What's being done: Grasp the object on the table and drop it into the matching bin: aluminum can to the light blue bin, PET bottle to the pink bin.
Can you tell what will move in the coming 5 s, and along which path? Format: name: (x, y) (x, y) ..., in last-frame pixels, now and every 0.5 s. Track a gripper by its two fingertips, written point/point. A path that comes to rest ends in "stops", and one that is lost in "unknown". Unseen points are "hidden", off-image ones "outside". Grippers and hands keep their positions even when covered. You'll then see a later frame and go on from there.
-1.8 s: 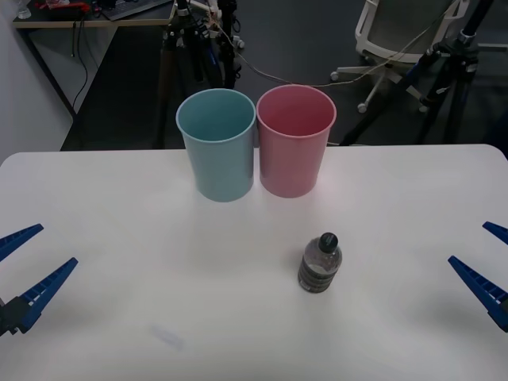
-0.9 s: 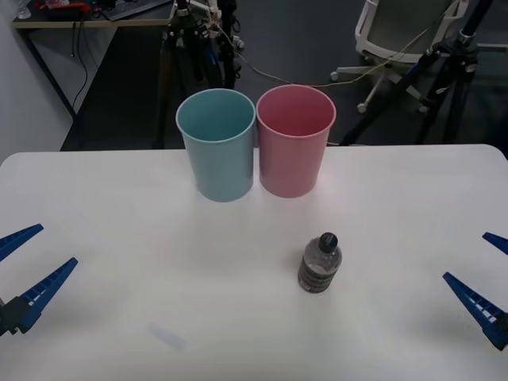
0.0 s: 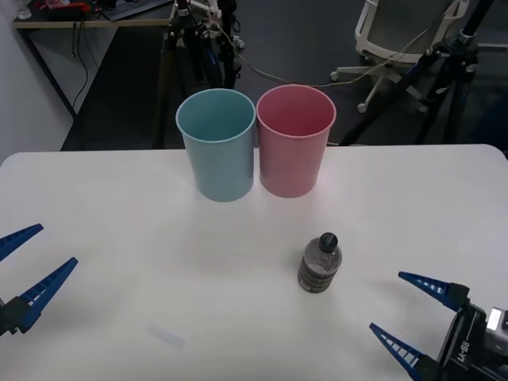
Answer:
PET bottle with black cap: (320, 264) (320, 264) (320, 264) (320, 264) (319, 263) (315, 263) (333, 272) (379, 275) (412, 233) (433, 181) (430, 119)
robot's right gripper: (378, 326)/(403, 278) (341, 313)/(367, 269) (313, 295)/(339, 255) (297, 280)/(326, 244) (286, 269)/(316, 236) (297, 258)/(305, 248) (315, 266)/(324, 256) (359, 269)/(369, 259) (398, 237)/(410, 228) (410, 178)/(422, 168) (402, 112)/(414, 102)

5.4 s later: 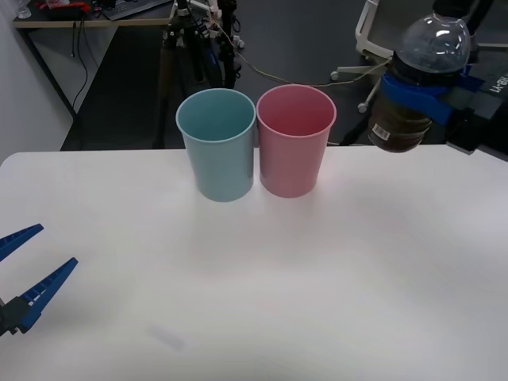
PET bottle with black cap: (421, 76) (384, 62) (347, 48) (320, 37) (312, 35) (301, 39) (293, 50) (295, 80) (296, 111) (298, 135) hidden
robot's right gripper: (388, 75)/(401, 66) (355, 51)/(368, 44) (313, 46)/(325, 40) (299, 36)/(310, 30) (294, 30)/(305, 25) (282, 35)/(294, 30) (275, 44)/(286, 39) (268, 48)/(295, 35) (261, 49)/(300, 31) (263, 48)/(302, 29) (279, 55)/(317, 35)

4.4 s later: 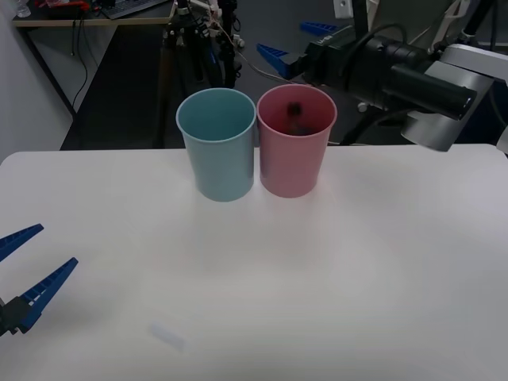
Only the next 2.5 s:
robot's right gripper: (262, 49)/(301, 30) (275, 54)/(313, 34) (302, 61)/(339, 41) (333, 92)/(367, 72) (360, 148)/(388, 123) (381, 202)/(408, 175)

